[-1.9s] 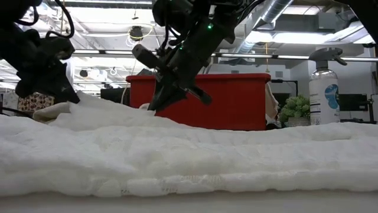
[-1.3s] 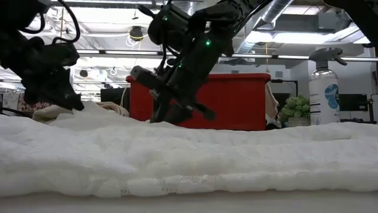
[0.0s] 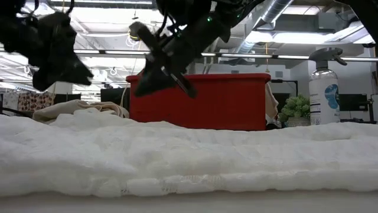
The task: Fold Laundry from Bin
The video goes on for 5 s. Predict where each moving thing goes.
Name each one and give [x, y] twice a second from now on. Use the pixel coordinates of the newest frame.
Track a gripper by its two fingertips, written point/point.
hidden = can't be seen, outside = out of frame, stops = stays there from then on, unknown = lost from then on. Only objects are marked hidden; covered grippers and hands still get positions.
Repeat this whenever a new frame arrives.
robot's left gripper: [91, 83]/[93, 78] [88, 112]/[88, 112] [76, 139]/[76, 139] [81, 121]/[81, 121] [84, 119]/[84, 119] [73, 134]/[73, 134] [66, 139]/[66, 139] [77, 124]/[77, 124] outside outside outside
robot's right gripper: [135, 92]/[137, 94] [131, 120]/[131, 120] [133, 135]/[134, 136] [140, 117]/[142, 119] [157, 118]/[157, 119] [178, 132]/[179, 133] [190, 139]/[191, 139] [186, 110]/[187, 110] outside/[267, 2] outside outside

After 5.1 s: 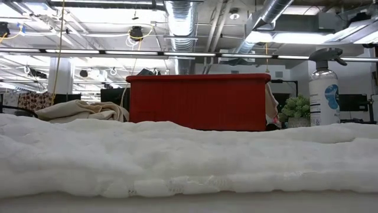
white cloth garment: [189, 156] [189, 156] [189, 156] [189, 158] [189, 163] [184, 162] [177, 158] [170, 125] [171, 118] [171, 119] [176, 124]
robot's left gripper: outside outside outside outside outside outside outside [60, 49]/[60, 49] [97, 71]/[97, 71] [110, 65]/[110, 65] [107, 82]/[107, 82]

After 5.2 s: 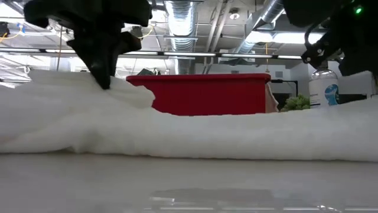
white cloth garment: [178, 127] [179, 126] [180, 127] [181, 131] [182, 133] stops
robot's left gripper: [109, 87]/[109, 87] [122, 81]/[122, 81] [129, 84]/[129, 84] [116, 104]/[116, 104] [134, 104]/[132, 105] [135, 101]/[130, 103] [105, 35]/[102, 29] outside outside outside outside
robot's right gripper: outside outside outside [358, 121]/[358, 121] [357, 123]/[358, 118] [349, 115]/[351, 107] [308, 87]/[312, 86] [315, 93]/[316, 90] [315, 99]/[317, 94] stops

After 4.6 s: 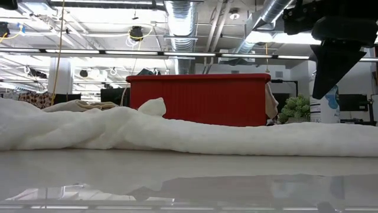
white cloth garment: [183, 134] [183, 134] [183, 134] [181, 133] [183, 134] [185, 135] [187, 136] [188, 137] [188, 137] stops
robot's left gripper: outside outside outside outside outside outside [3, 100]/[3, 101] [38, 60]/[38, 60] [50, 122]/[50, 122] [3, 154]/[3, 154] [16, 104]/[16, 104]
robot's right gripper: [314, 98]/[317, 94] [315, 98]/[318, 94] [312, 103]/[315, 101] [327, 106]/[327, 106] [374, 138]/[374, 138] outside outside outside outside outside outside

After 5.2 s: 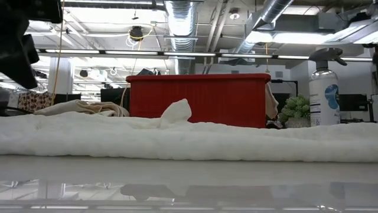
robot's left gripper: [31, 86]/[31, 86] [41, 71]/[41, 71] [6, 56]/[6, 56] [23, 58]/[21, 57] [27, 61]/[26, 59] [32, 58]/[31, 57] [37, 55]/[36, 54] [47, 43]/[46, 42] [47, 86]/[46, 85] [73, 85]/[73, 84] [87, 101]/[87, 100]
robot's right gripper: outside [242, 55]/[240, 56] [135, 53]/[139, 59] [110, 94]/[112, 91] [105, 129]/[107, 122] [109, 119]/[111, 115] [113, 124]/[114, 123] [122, 104]/[122, 103] [131, 100]/[132, 100] [135, 91]/[135, 91] [134, 85]/[134, 85]

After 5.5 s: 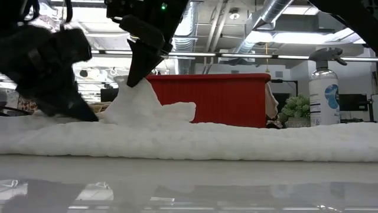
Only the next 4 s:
robot's left gripper: [96, 123]/[95, 122] [94, 145]/[94, 144] [91, 142]/[91, 141] [90, 125]/[89, 124] [81, 135]/[81, 134] [79, 124]/[79, 124] [66, 108]/[65, 107] [80, 98]/[80, 98] [93, 84]/[93, 84]
robot's right gripper: [131, 84]/[132, 84] [124, 79]/[124, 79] [99, 65]/[99, 66] [81, 69]/[81, 70] [79, 80]/[79, 80] [64, 93]/[65, 94] [65, 105]/[65, 105] [64, 103]/[69, 106] [135, 72]/[135, 85]

